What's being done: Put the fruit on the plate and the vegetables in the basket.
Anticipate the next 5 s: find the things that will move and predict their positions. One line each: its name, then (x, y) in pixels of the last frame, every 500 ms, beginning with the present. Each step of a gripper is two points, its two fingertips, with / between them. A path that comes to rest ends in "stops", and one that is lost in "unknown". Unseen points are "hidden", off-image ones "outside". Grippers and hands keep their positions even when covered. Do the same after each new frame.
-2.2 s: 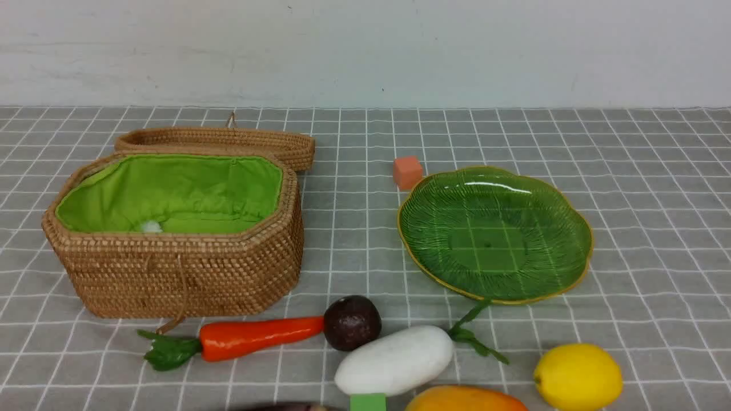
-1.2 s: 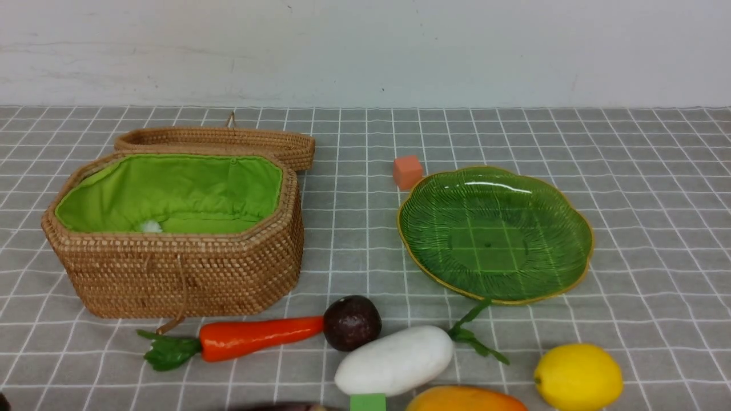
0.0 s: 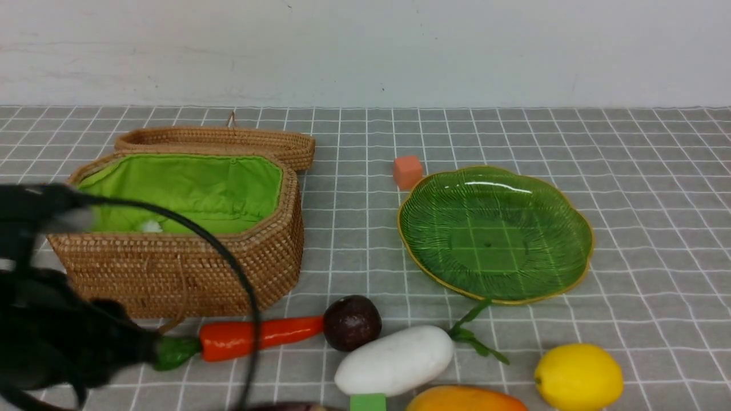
purple eggplant: (278, 408) (278, 408) (274, 409) (169, 231) (146, 144) hidden hidden hidden hidden hidden hidden
orange carrot with leaves: (234, 340) (234, 340) (234, 340) (234, 340) (234, 340) (234, 340) (234, 340) (233, 341) (230, 345) (225, 352) (224, 354)
robot's left gripper: (108, 339)/(139, 340) (200, 390)/outside outside (131, 223)/(157, 249) (116, 134)/(149, 159) (156, 154)/(196, 201) (217, 294)/(231, 340) (239, 307)/(250, 349) (246, 343)/(246, 343) (235, 320)/(236, 326) (232, 315)/(245, 373)

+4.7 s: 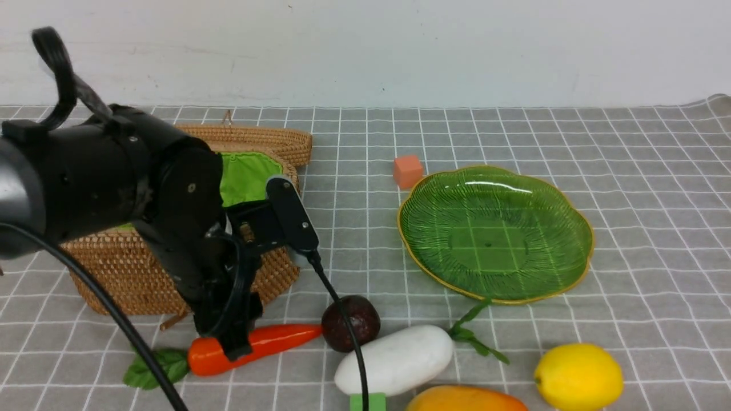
orange carrot with leaves: (225, 352) (224, 355) (196, 268) (169, 180) (174, 185) (187, 210) (187, 209) hidden hidden hidden hidden
dark purple round fruit: (352, 323) (352, 323) (352, 323) (352, 323) (352, 323) (352, 323) (352, 323) (352, 323) (351, 324) (361, 310) (413, 228)
robot's left gripper: (232, 300)/(243, 331) (234, 343)/(244, 393) (229, 315)/(235, 344) (127, 97)/(149, 124) (154, 121)/(189, 157) (204, 126)/(245, 154) (330, 264)/(385, 277) (303, 305)/(365, 309) (323, 317)/(379, 317) (326, 319)/(373, 325) (374, 206)/(423, 203)

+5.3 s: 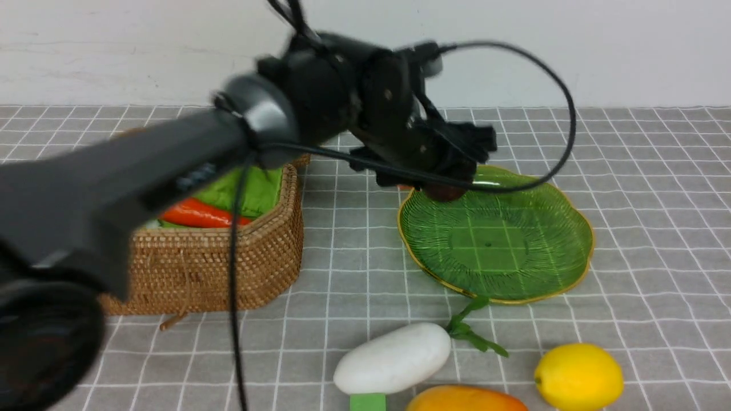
dark purple round fruit: (444, 178) (440, 217) (468, 223) (507, 220) hidden (476, 226) (475, 217) stops
white radish with leaves: (403, 355) (403, 355) (403, 355) (403, 355) (403, 355) (381, 306) (294, 220) (158, 180) hidden (215, 235) (215, 235)
robot's left gripper: (423, 181)/(468, 174) (419, 216)/(464, 212) (393, 220)/(445, 227) (379, 267)/(416, 304) (404, 333)/(434, 379) (386, 317)/(408, 358) (262, 109)/(293, 154) (161, 150)/(197, 190) (44, 125)/(98, 159) outside outside

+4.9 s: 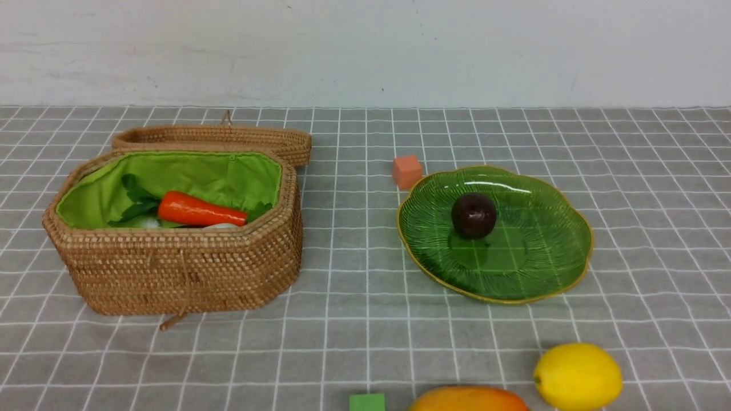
robot's right gripper: outside outside outside outside outside outside outside outside (661, 335)/(686, 323) (506, 390)/(522, 343) outside/(459, 389)

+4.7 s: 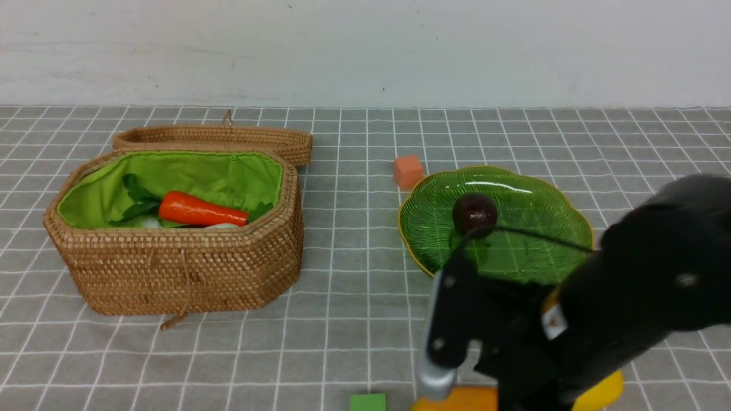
dark purple round fruit: (474, 215) (474, 215) (474, 215) (474, 215) (474, 212) (474, 204) (473, 197) stops
orange mango: (469, 406) (469, 409) (487, 260) (487, 232) (479, 249) (475, 245) (478, 248) (479, 252) (478, 250) (474, 247) (462, 242)
yellow lemon: (578, 377) (578, 377) (578, 377) (578, 377) (578, 377) (578, 377) (575, 375) (568, 345) (561, 274) (543, 217) (520, 218)
robot's right gripper: outside/(484, 376) outside/(463, 405) (439, 310)/(468, 272) (473, 229)/(510, 210) (464, 258)/(505, 236) (593, 332)/(605, 277) (599, 400)/(591, 339) outside/(577, 363) (550, 224)/(582, 194) (535, 234)/(583, 219) (590, 267)/(608, 261)

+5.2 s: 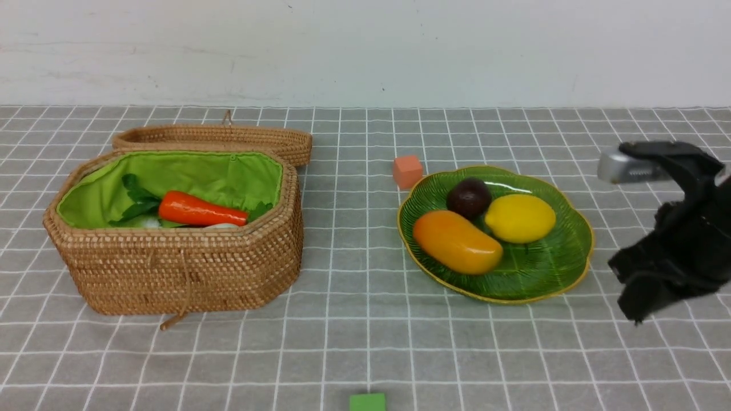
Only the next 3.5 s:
robot's right gripper: (626, 308)/(626, 308) (641, 327)/(641, 327) outside outside outside stops

